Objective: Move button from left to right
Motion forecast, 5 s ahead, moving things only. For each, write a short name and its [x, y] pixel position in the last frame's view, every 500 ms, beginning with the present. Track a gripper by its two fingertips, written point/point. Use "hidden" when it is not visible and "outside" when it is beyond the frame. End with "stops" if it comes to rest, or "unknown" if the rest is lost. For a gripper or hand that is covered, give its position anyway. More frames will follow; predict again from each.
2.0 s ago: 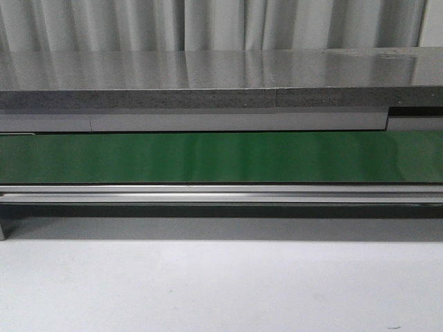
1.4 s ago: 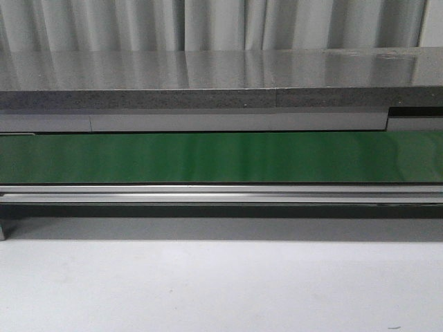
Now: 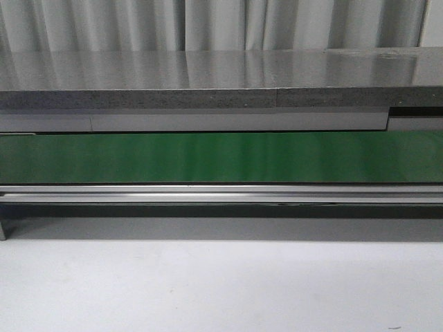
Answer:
black push button with yellow cap: hidden [1, 142] [14, 144] [36, 147] [58, 150] [86, 151] [117, 151] [150, 151] [183, 151] [217, 151] [249, 151]

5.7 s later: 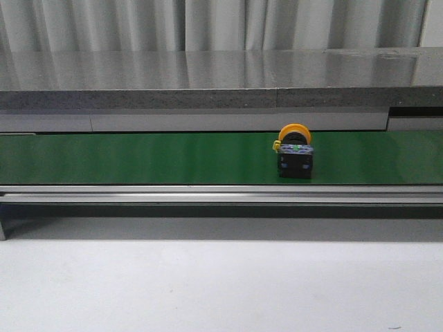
black push button with yellow cap: [294, 151] [329, 149] [366, 149] [402, 149] [396, 120] hidden hidden hidden hidden hidden hidden
robot's right gripper: outside [442, 61]/outside [367, 120]/[430, 125] [363, 151]/[419, 153] [371, 141]/[407, 141] outside outside outside outside outside outside

